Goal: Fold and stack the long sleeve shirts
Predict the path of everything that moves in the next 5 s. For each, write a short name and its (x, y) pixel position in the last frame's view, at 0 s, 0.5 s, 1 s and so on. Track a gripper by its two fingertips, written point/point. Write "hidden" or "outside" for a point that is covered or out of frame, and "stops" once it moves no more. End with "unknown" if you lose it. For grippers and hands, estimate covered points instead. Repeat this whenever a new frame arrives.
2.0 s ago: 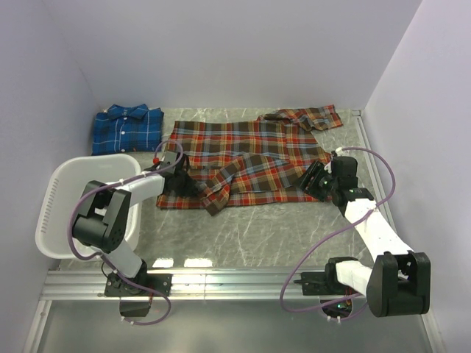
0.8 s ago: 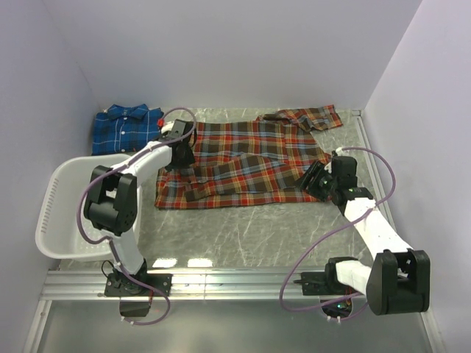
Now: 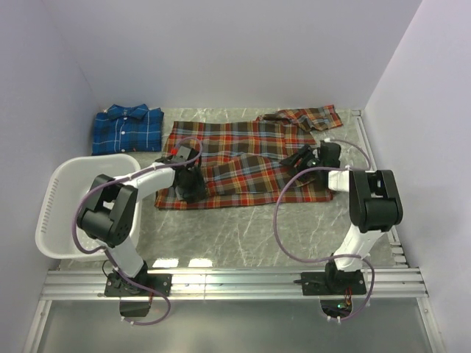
red and brown plaid shirt: (248, 161) (248, 161) (248, 161) (248, 162) (247, 165) (246, 165) (246, 165) (246, 165) (246, 165) (249, 171) (254, 183)
robot's left gripper: (191, 199)/(204, 195) (190, 198)/(203, 192) (190, 200)/(203, 193) (190, 200)/(203, 194) (187, 203)/(202, 196) (179, 190)/(196, 183) (171, 211)/(188, 204) (169, 209)/(186, 201) (173, 192)/(191, 185) (175, 207)/(192, 200) (173, 218)/(194, 210)
robot's right gripper: (282, 162)/(288, 170) (312, 166)/(317, 176) (246, 139)/(253, 145) (250, 152)/(256, 159) (274, 144)/(283, 152) (284, 172)/(297, 177) (309, 197)/(320, 205) (319, 184)/(330, 192) (285, 170)/(297, 174) (291, 198)/(303, 202) (310, 204)/(322, 211)

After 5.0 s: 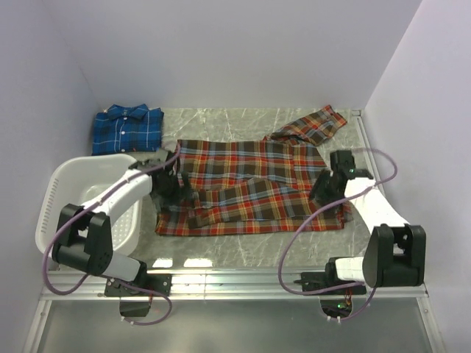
robot's left gripper: (172, 213)/(194, 205) (162, 136)/(183, 130) (170, 145)/(188, 144) (180, 144)/(188, 144) (187, 145)/(187, 145) (187, 146)/(187, 146) (187, 146)/(187, 146) (186, 146)/(186, 146) (184, 146)/(184, 146) stops
robot's right gripper: (310, 199)/(323, 206) (309, 135)/(323, 142) (307, 151)/(321, 158) (309, 153)/(323, 159) (312, 142)/(324, 145) (309, 145)/(318, 146) (310, 148)/(321, 151) (303, 144)/(313, 147) (302, 141)/(309, 144) (305, 143)/(306, 143) (304, 143)/(310, 145)

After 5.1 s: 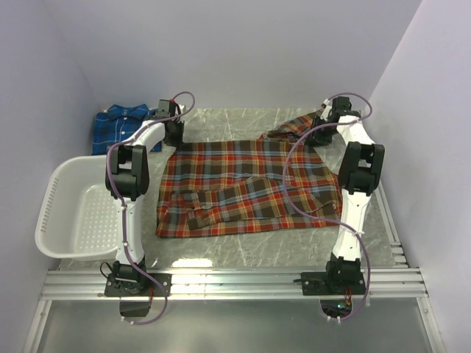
robot's left gripper: (180, 147)/(180, 147) (180, 147)/(180, 147) (180, 147)/(180, 147) (180, 147)/(180, 147) (180, 147)/(180, 147) (180, 147)/(180, 147) (180, 147)/(180, 147) (179, 148)/(179, 148) (179, 148)/(179, 148) (178, 146)/(178, 146) (174, 136)/(174, 136)
robot's right gripper: (306, 144)/(312, 146) (312, 148)/(318, 150) (305, 140)/(311, 143) (301, 130)/(311, 135) (305, 130)/(314, 135) (318, 139)/(323, 140) (307, 144)/(315, 146) (304, 142)/(312, 143) (302, 143)/(302, 143) (306, 144)/(306, 144) (312, 136)/(312, 136)

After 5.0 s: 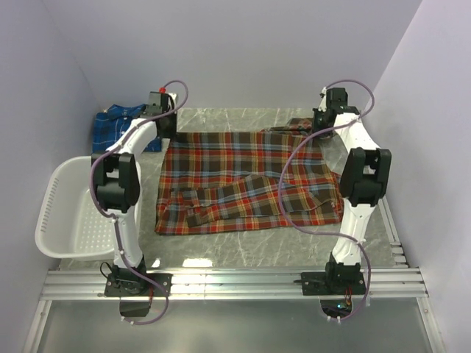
red and brown plaid shirt: (252, 180) (251, 185) (251, 187) (252, 195) (254, 198) stops
robot's left gripper: (173, 137)/(173, 137) (170, 146)/(170, 146) (171, 148)/(171, 148) (170, 167)/(170, 167) (166, 186)/(170, 186) (171, 169)/(183, 167) (179, 173)/(189, 170) (173, 186)/(184, 183) (168, 186)/(179, 182) (163, 194)/(174, 187) (178, 170)/(188, 167)
robot's right gripper: (312, 136)/(312, 136) (317, 148)/(317, 148) (324, 155)/(324, 155) (326, 172)/(326, 172) (322, 184)/(329, 190) (292, 158)/(304, 161) (244, 171)/(253, 170) (242, 202)/(251, 199) (249, 212)/(258, 208) (244, 196)/(257, 192) (251, 188)/(263, 186)

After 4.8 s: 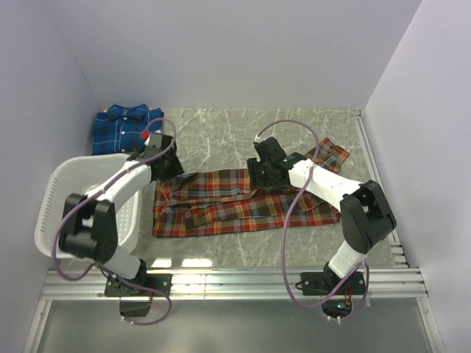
robot's left gripper: (170, 178)/(181, 173) (186, 171)/(196, 172) (189, 173)/(197, 174) (190, 170)/(190, 170) (167, 166)/(167, 166) (160, 166)/(160, 165) (153, 161)/(166, 155) (157, 166)/(171, 160) (173, 193)/(184, 190) (163, 190)/(178, 187) (163, 183)/(184, 178)
robot's right gripper: (251, 187)/(264, 185) (251, 187)/(264, 185) (255, 192)/(267, 190) (262, 196)/(274, 195) (266, 192)/(276, 194) (265, 191)/(276, 193) (266, 191)/(278, 193) (270, 181)/(282, 183) (308, 167)/(319, 174) (339, 147)/(351, 159) (343, 151)/(353, 161)

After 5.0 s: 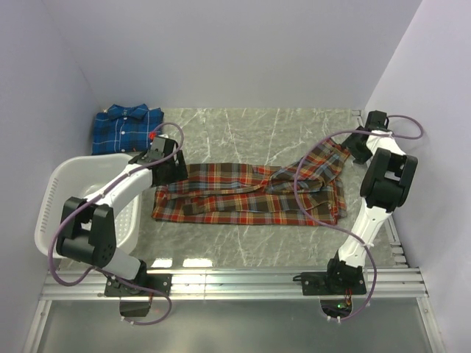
red and brown plaid shirt: (255, 191) (255, 191) (254, 190) (255, 187) (253, 185) (249, 194) (249, 195) (249, 195) (249, 195) (250, 198) (250, 200)
robot's left gripper: (163, 183)/(184, 178) (164, 179)/(185, 174) (164, 183)/(185, 178) (164, 182)/(185, 178) (171, 162)/(192, 160) (205, 156)/(224, 166) (253, 166)/(263, 184) (262, 190)/(262, 190) (273, 202)/(273, 202) (275, 231)/(275, 231) (274, 237)/(274, 237)
robot's right gripper: (343, 151)/(353, 161) (337, 149)/(346, 157) (334, 153)/(335, 153) (335, 138)/(335, 138) (302, 120)/(302, 120) (279, 176)/(279, 176) (272, 188)/(272, 188) (272, 188)/(272, 188) (288, 172)/(301, 166) (303, 163)/(319, 163) (298, 169)/(313, 169)

